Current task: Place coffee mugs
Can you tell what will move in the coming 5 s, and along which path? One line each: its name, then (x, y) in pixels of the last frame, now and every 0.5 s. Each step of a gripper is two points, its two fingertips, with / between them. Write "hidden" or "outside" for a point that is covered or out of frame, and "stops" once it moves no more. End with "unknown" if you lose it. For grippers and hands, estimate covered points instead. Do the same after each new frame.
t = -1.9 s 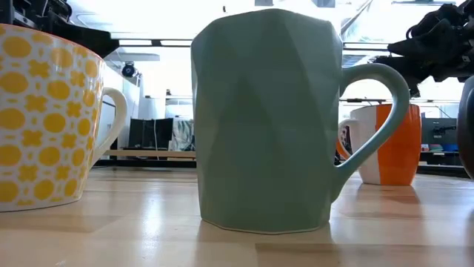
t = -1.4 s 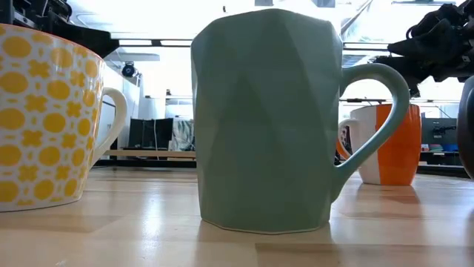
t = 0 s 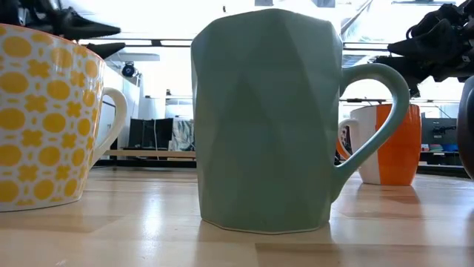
robot's left gripper: (126, 41)/(123, 31) (106, 7)/outside (145, 0)/outside outside outside outside (251, 24)/(253, 14) (254, 61)/(256, 54) (236, 97)/(239, 93) (229, 112)/(231, 110) (226, 121)/(229, 120)
robot's right gripper: (383, 62)/(374, 72) (383, 62)/(374, 72) (383, 63)/(374, 72) (380, 64)/(372, 73) (380, 64)/(372, 76) (378, 66)/(371, 77) (376, 66)/(370, 78) (377, 68)/(371, 80) (375, 81)/(369, 92) stops

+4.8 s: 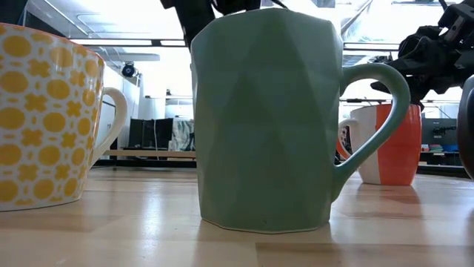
pink floral patterned mug: hidden hidden hidden hidden hidden (183, 95) (171, 90) (177, 116) (180, 130) stops
robot's left gripper: (227, 117)/(229, 115) (234, 118)/(237, 116) (235, 134)/(237, 133) (238, 136)/(239, 135) (226, 122)/(226, 121) (182, 89)/(182, 89) (167, 88)/(167, 88) (170, 113)/(170, 113) (171, 123)/(172, 123) (174, 123)/(174, 123) (175, 122)/(179, 122)

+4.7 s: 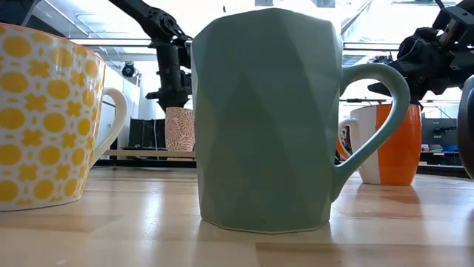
robot's left gripper: (174, 123)/(177, 123) (175, 110)/(180, 109) (164, 61)/(168, 57) (160, 10)/outside (145, 30)/(146, 20) (133, 36)/(131, 28) (121, 43)/(118, 33) (117, 43)/(114, 32) (117, 43)/(114, 32) (117, 43)/(114, 32) (112, 51)/(109, 41)
robot's right gripper: (370, 86)/(366, 97) (370, 86)/(366, 97) (370, 86)/(365, 96) (355, 45)/(354, 52) (329, 83)/(333, 86) (292, 113)/(295, 116) (293, 122)/(296, 125) (291, 142)/(294, 143) (292, 149)/(295, 151) (288, 145)/(288, 145) (277, 75)/(277, 75)

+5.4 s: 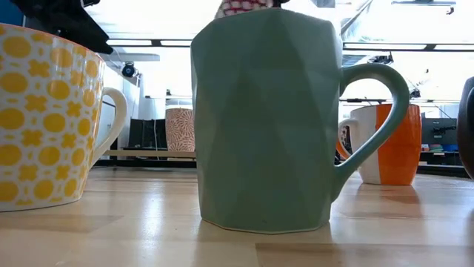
robot's right gripper: (239, 33)/(239, 33) (215, 63)/(215, 63) (210, 93)/(210, 93) (225, 112)/(225, 112) (228, 121)/(228, 121) (229, 122)/(229, 122) (228, 122)/(228, 122) (230, 123)/(230, 123) (228, 122)/(229, 122) (223, 118)/(226, 119) (221, 99)/(225, 100)

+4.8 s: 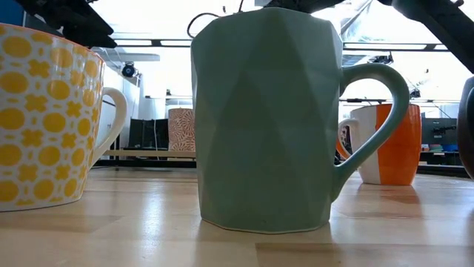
robot's left gripper: (116, 45)/(113, 34) (116, 45)/(113, 34) (116, 45)/(113, 34) outside outside outside (38, 65)/(39, 56) (40, 82)/(41, 76) (64, 50)/(68, 44) (40, 71)/(39, 67) (46, 74)/(46, 72)
robot's right gripper: (223, 113)/(227, 113) (225, 67)/(228, 72) (301, 41)/(300, 48) (345, 32)/(344, 40) (380, 66)/(377, 74) (389, 80)/(384, 87) (375, 75)/(371, 83) (371, 71)/(367, 79) stops

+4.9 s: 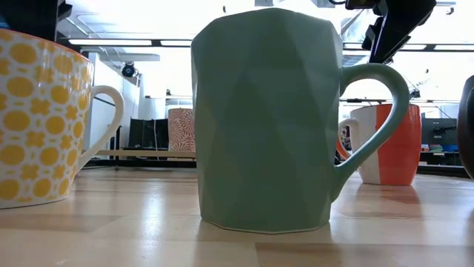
yellow dotted mug: (24, 118) (24, 118) (24, 118) (24, 118) (25, 117) (21, 116) (36, 115) (78, 91) (114, 49) (138, 77) (147, 102)
robot's left gripper: (47, 73)/(47, 70) (47, 75)/(45, 73) (66, 83)/(61, 80) (81, 87)/(76, 84) (80, 107)/(73, 105) (75, 107)/(69, 104) (73, 106)/(70, 105) (107, 73)/(107, 73) (121, 42)/(121, 42) (137, 69)/(137, 69) (139, 98)/(139, 98)
robot's right gripper: (372, 71)/(367, 78) (372, 71)/(367, 78) (367, 68)/(363, 76) (365, 67)/(361, 75) (366, 67)/(362, 75) (365, 67)/(361, 75) (371, 72)/(367, 79) (370, 72)/(366, 79) (357, 62)/(354, 71) (346, 57)/(343, 65) (343, 58)/(341, 66)

